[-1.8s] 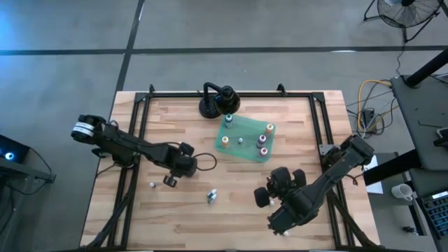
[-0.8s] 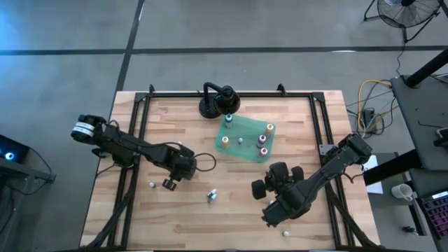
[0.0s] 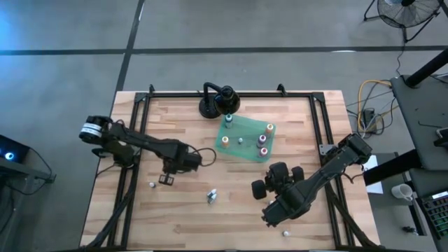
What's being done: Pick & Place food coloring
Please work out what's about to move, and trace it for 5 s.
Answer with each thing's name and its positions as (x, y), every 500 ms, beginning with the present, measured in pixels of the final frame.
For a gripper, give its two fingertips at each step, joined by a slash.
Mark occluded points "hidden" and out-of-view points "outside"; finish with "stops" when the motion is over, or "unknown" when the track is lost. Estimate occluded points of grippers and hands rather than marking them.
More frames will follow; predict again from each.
robot's left gripper: (174, 167)/(174, 168) (166, 168)/(165, 170) (156, 169)/(156, 170) (156, 167)/(155, 169) (157, 165)/(156, 168) (166, 166)/(165, 169) (199, 171)/(200, 175) (206, 187)/(208, 190) (215, 184)/(216, 186) (213, 187)/(216, 191) (213, 188)/(217, 193)
robot's right gripper: (267, 172)/(269, 171) (272, 177)/(274, 177) (274, 181)/(276, 180) (274, 182)/(276, 181) (274, 182)/(276, 181) (274, 182)/(276, 181) (274, 183)/(276, 182) (266, 189)/(268, 188) (264, 194)/(266, 194) (265, 194)/(267, 193) (265, 193)/(270, 191)

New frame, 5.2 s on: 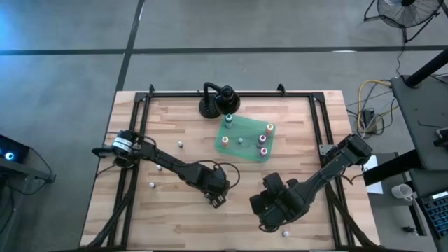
robot's left gripper: (213, 188)/(216, 193) (213, 188)/(214, 191) (218, 182)/(218, 182) (211, 176)/(211, 176) (203, 175)/(203, 175) (195, 180)/(195, 180) (189, 190)/(189, 190) (186, 196)/(186, 196) (186, 196)/(186, 196) (187, 195)/(187, 195) (196, 172)/(196, 172)
robot's right gripper: (265, 193)/(270, 191) (264, 192)/(269, 190) (265, 191)/(269, 189) (260, 196)/(264, 193) (251, 179)/(255, 177) (244, 173)/(248, 171) (231, 185)/(234, 182) (227, 186)/(230, 183) (227, 185)/(229, 183) (226, 178)/(229, 175) (225, 177)/(227, 174)

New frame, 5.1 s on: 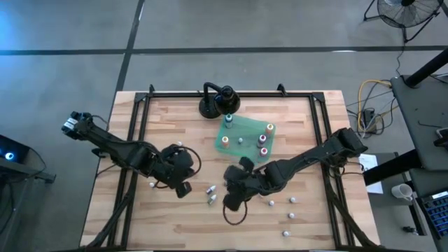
green food coloring bottle: (211, 199) (211, 199) hidden hidden hidden hidden hidden hidden hidden hidden (248, 192)
robot's left gripper: (194, 172)/(194, 172) (182, 165)/(182, 165) (175, 166)/(175, 166) (175, 165)/(175, 165) stops
robot's right gripper: (224, 185)/(225, 181) (217, 209)/(215, 201) (217, 202)/(213, 195) (217, 203)/(214, 196) (216, 202)/(214, 197) (214, 204)/(212, 199) (214, 203)/(213, 199) (215, 203)/(214, 199) (215, 202)/(214, 199) (221, 200)/(220, 198) (246, 192)/(247, 191)

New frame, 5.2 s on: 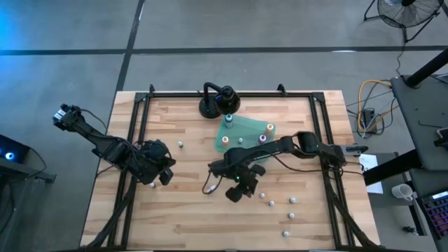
robot's right gripper: (251, 197)/(252, 196) (255, 201)/(257, 200) (250, 200)/(252, 198) (247, 201)/(252, 197) (229, 191)/(233, 186) (211, 191)/(207, 184) (214, 191)/(211, 185) (214, 191)/(210, 185) (214, 191)/(211, 186) (213, 190)/(212, 188) (216, 189)/(216, 187)

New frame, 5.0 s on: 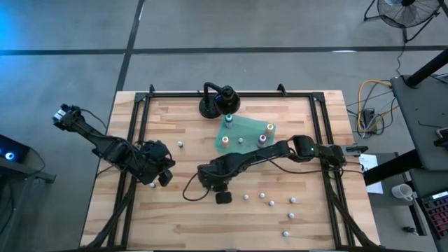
robot's right gripper: (216, 189)/(216, 187) (243, 185)/(244, 183) (252, 187)/(254, 186) (257, 189)/(259, 187) (252, 188)/(255, 185) (239, 177)/(241, 174) (212, 153)/(214, 151) (206, 151)/(208, 148) stops

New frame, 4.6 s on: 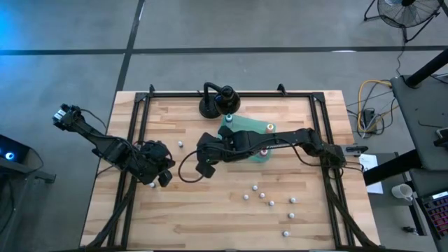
robot's right gripper: (206, 151)/(208, 149) (206, 152)/(208, 148) (197, 151)/(200, 148) (187, 149)/(189, 146) (186, 149)/(189, 146) (186, 149)/(189, 146) (186, 149)/(189, 146) (184, 148)/(186, 146) (170, 147)/(172, 146) (179, 174)/(181, 171) (242, 188)/(244, 183)

